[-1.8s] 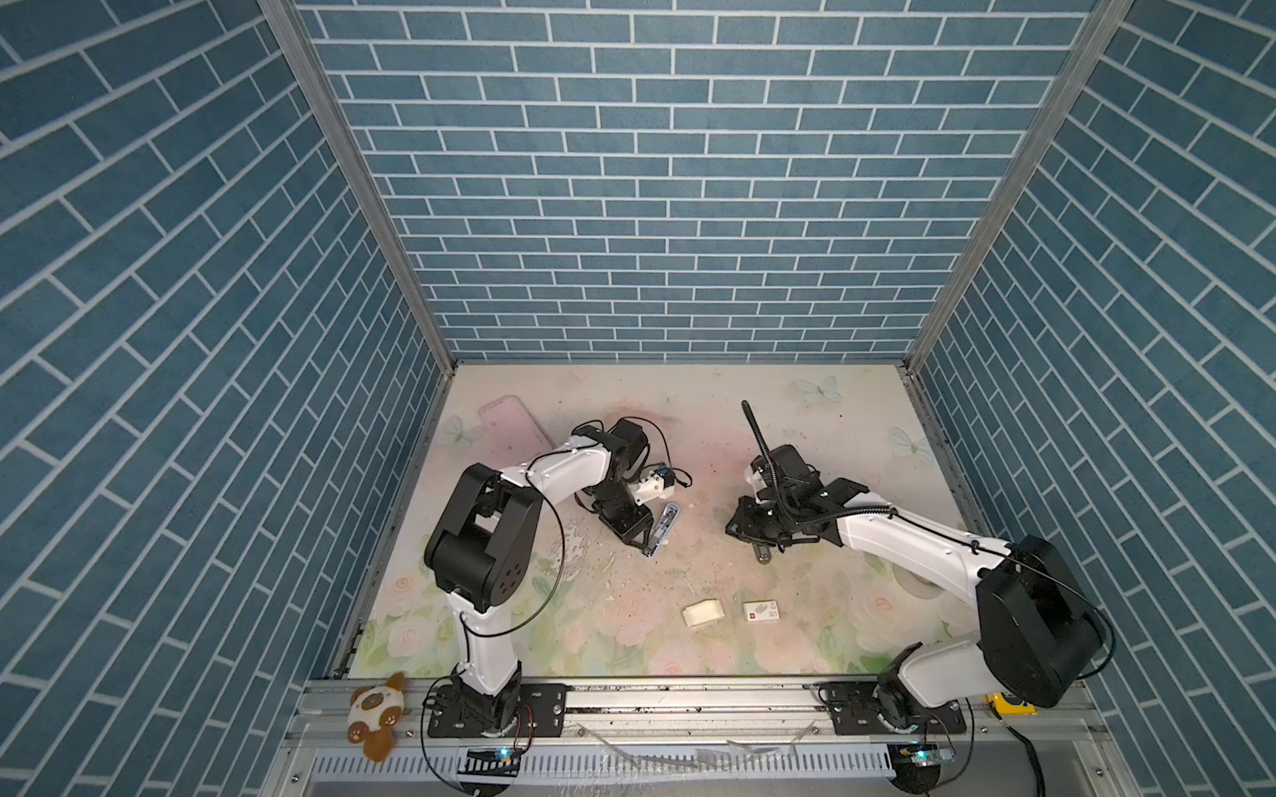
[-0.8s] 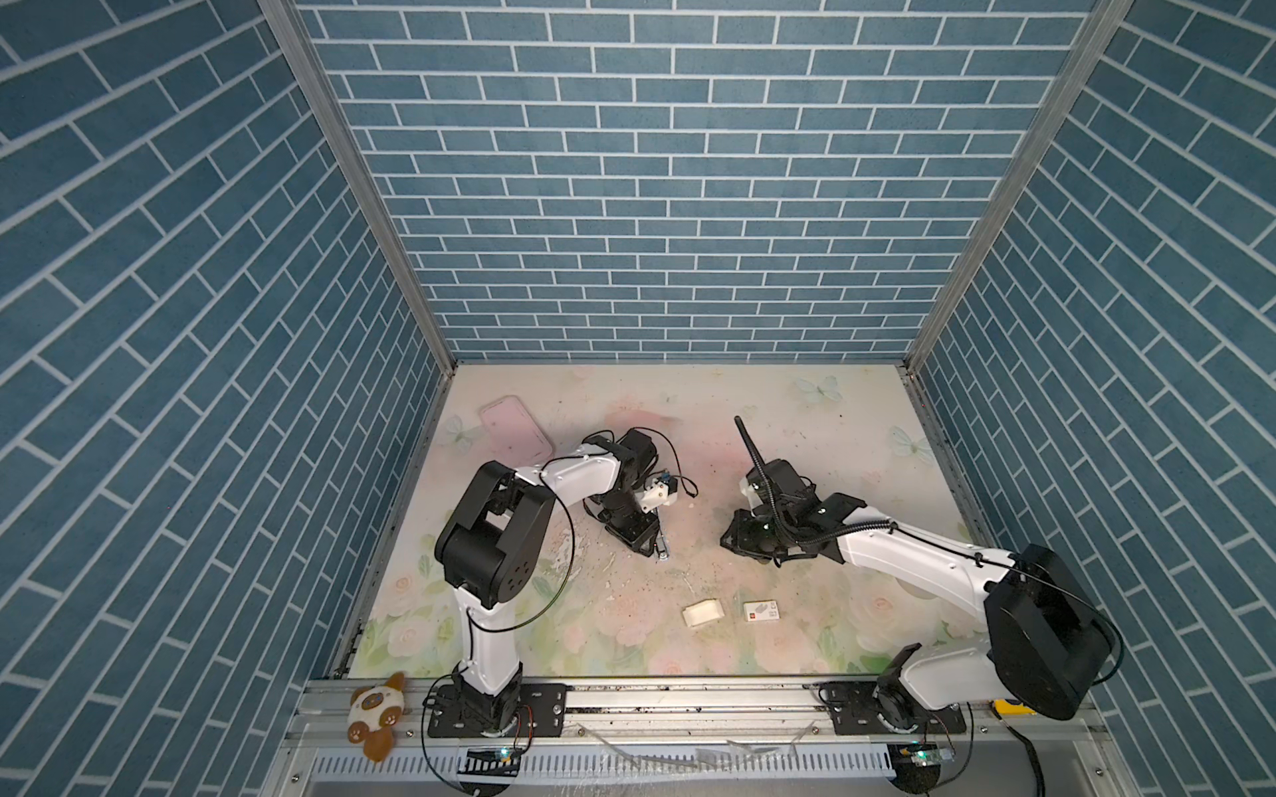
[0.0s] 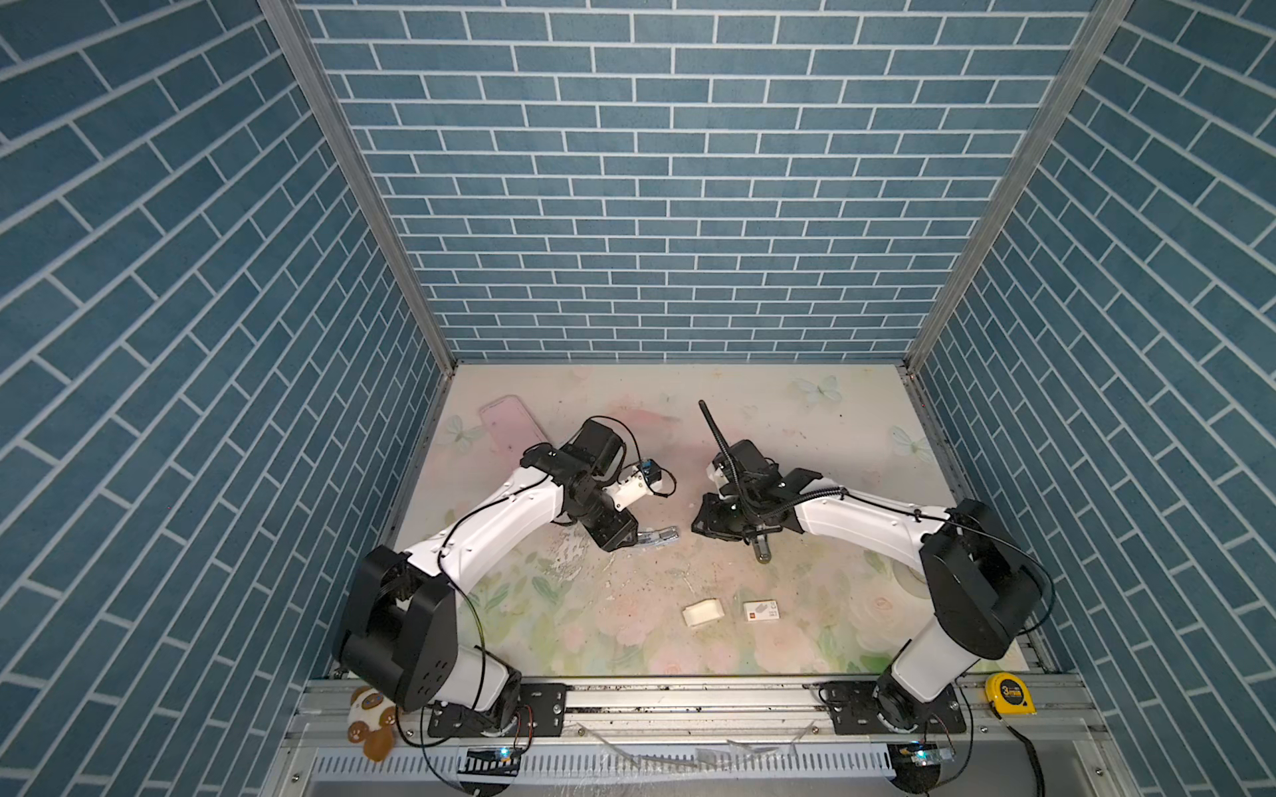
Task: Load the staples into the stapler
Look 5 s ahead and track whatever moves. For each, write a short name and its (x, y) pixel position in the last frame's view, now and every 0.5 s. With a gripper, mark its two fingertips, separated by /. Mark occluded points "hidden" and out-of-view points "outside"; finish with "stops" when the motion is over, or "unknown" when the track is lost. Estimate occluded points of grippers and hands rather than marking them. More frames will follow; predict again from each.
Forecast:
robot's right gripper: (692, 529)/(702, 531) (674, 520)/(684, 521) (671, 526)/(679, 526) stops

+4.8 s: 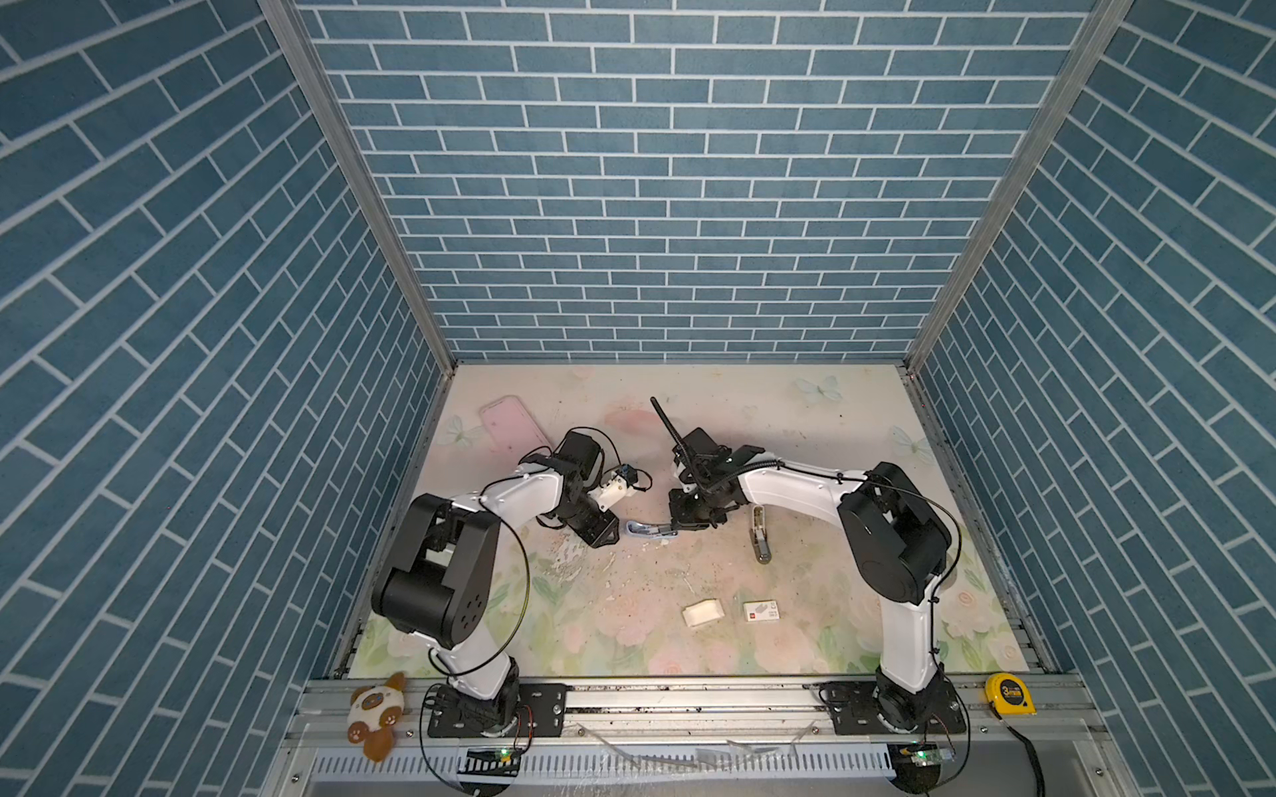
robot's left gripper: (607, 532)/(616, 541) (614, 525)/(626, 536) (609, 529)/(618, 546) (625, 520)/(632, 539) (628, 526)/(634, 544) (632, 531)/(635, 541) (637, 529)/(640, 540) stops

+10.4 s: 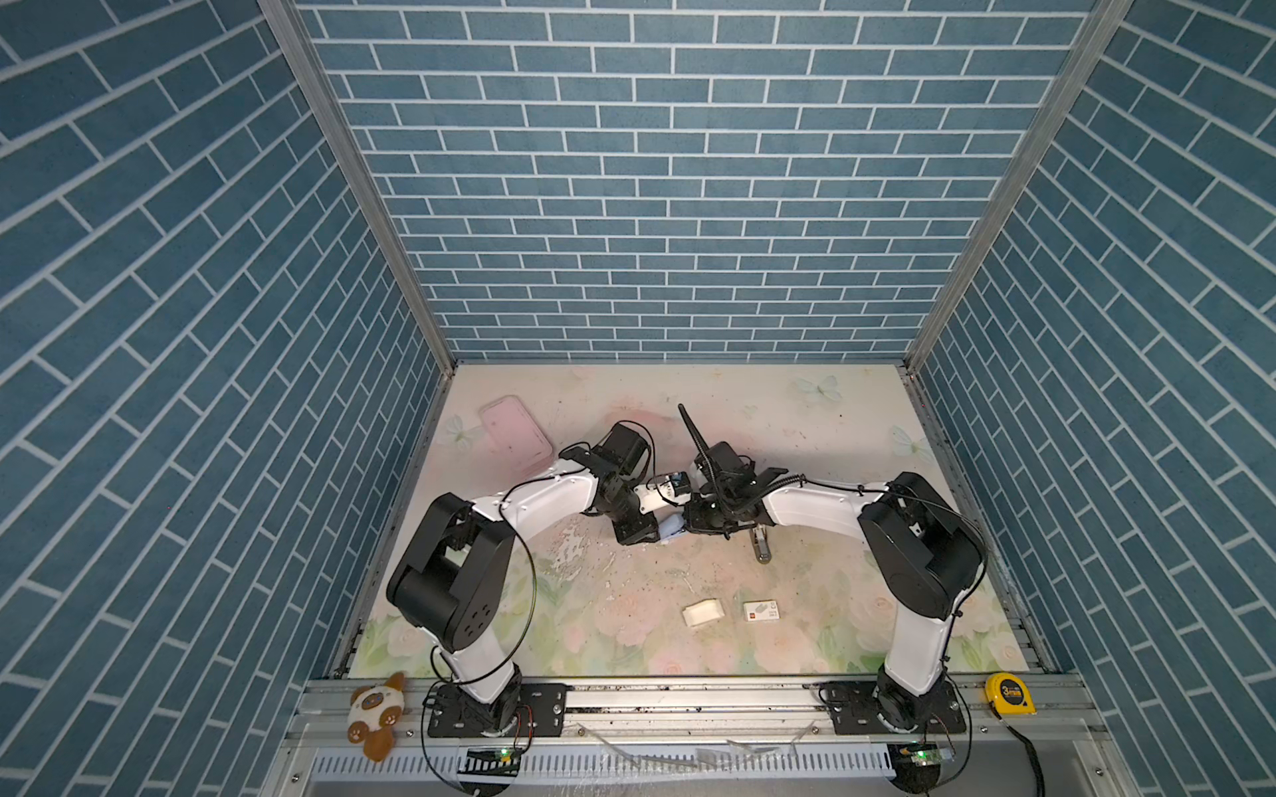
robot's left gripper: (651, 522)/(657, 539) (654, 507)/(662, 528) (653, 510)/(661, 532) (659, 505)/(668, 526) (667, 503)/(674, 523) (673, 508)/(679, 526) (673, 513)/(677, 526) stops
robot's right gripper: (680, 523)/(689, 524) (682, 522)/(691, 523) (685, 522)/(694, 524) (684, 515)/(692, 518) (698, 502)/(704, 505) (724, 477)/(729, 480) (743, 498)/(749, 501) (748, 504)/(754, 507) (755, 507)/(760, 509) (761, 519)/(765, 521) (763, 520)/(767, 521)

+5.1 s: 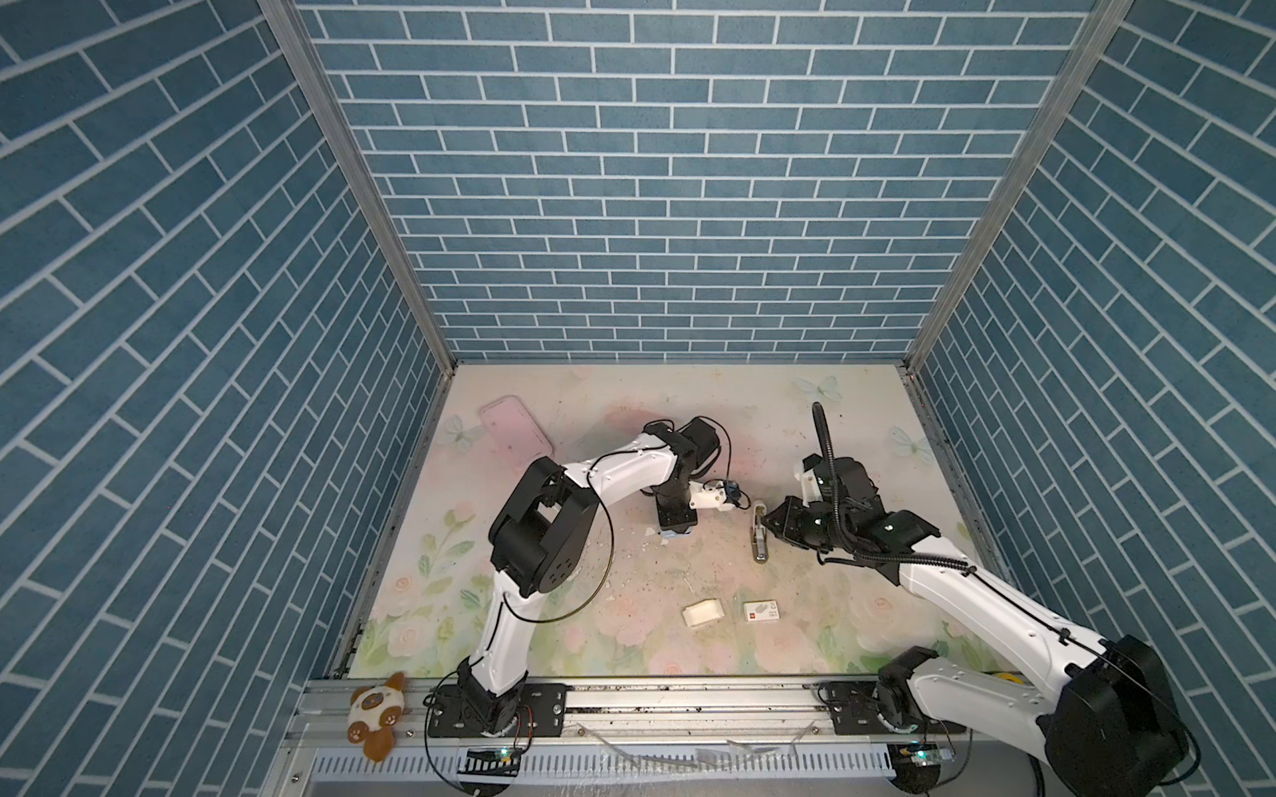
beige and metal stapler: (760, 536) (760, 536) (760, 536) (760, 533) (759, 532) (758, 533) (754, 534) (735, 536) (716, 538) stops
robot's left gripper: (678, 521)/(679, 532) (675, 520)/(676, 530) (669, 519)/(672, 536) (665, 504)/(671, 531) (638, 499)/(648, 531) (636, 502)/(647, 534) (631, 507)/(642, 539) (624, 501)/(636, 533) (630, 492)/(643, 523) (647, 470)/(661, 501) (651, 466)/(666, 497)
robot's right gripper: (764, 520)/(768, 521) (766, 521)/(771, 523) (767, 522)/(775, 525) (765, 540)/(778, 543) (755, 544)/(772, 546) (750, 529)/(769, 529) (743, 537)/(758, 536) (711, 543)/(725, 538) (721, 548)/(738, 540) (723, 558)/(734, 558) (713, 570)/(723, 570)

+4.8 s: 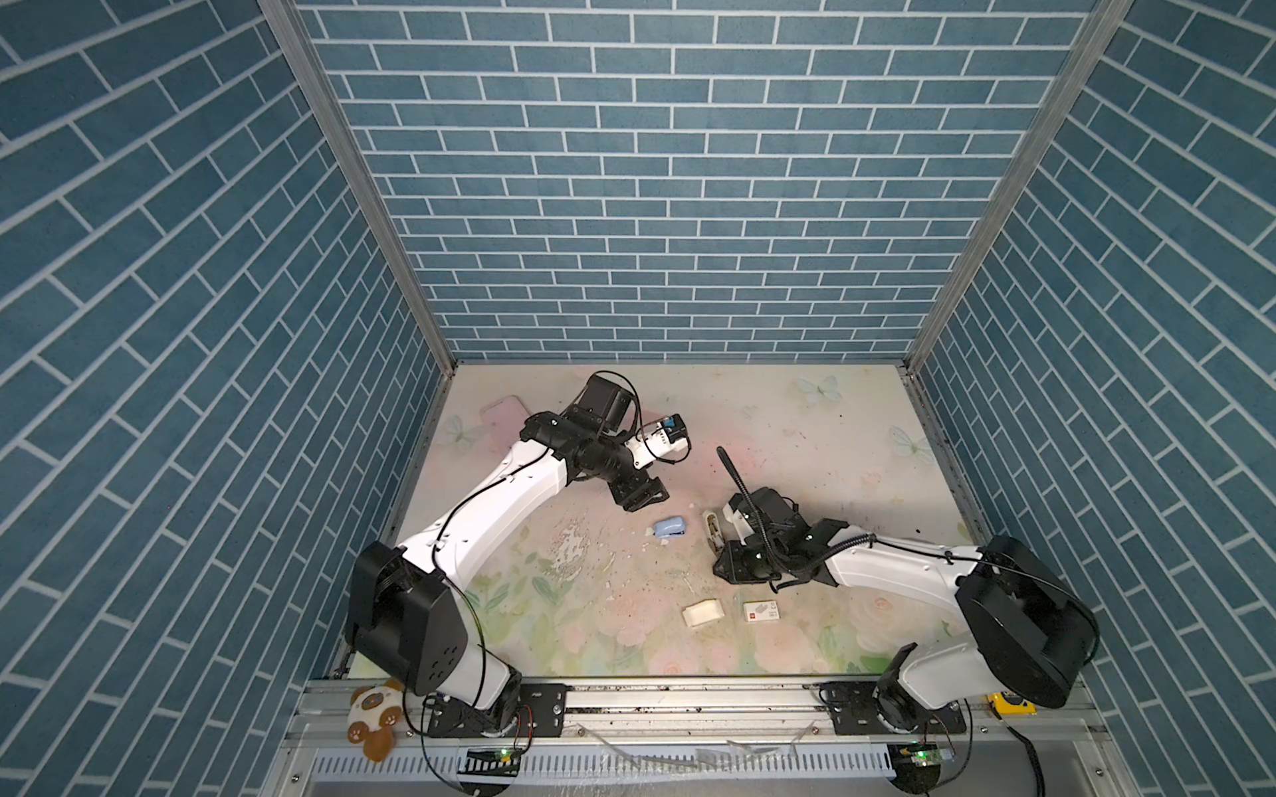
robot's left gripper: (650, 466)/(665, 497) (654, 467)/(669, 497) (673, 482)/(685, 515) (690, 506)/(695, 537) (689, 515)/(692, 543) (693, 520)/(695, 540) (696, 524)/(698, 542) stops
robot's right gripper: (714, 570)/(723, 570) (723, 559)/(732, 560) (731, 551)/(741, 552) (745, 545)/(755, 549) (742, 543)/(751, 548) (742, 540)/(751, 544) stops

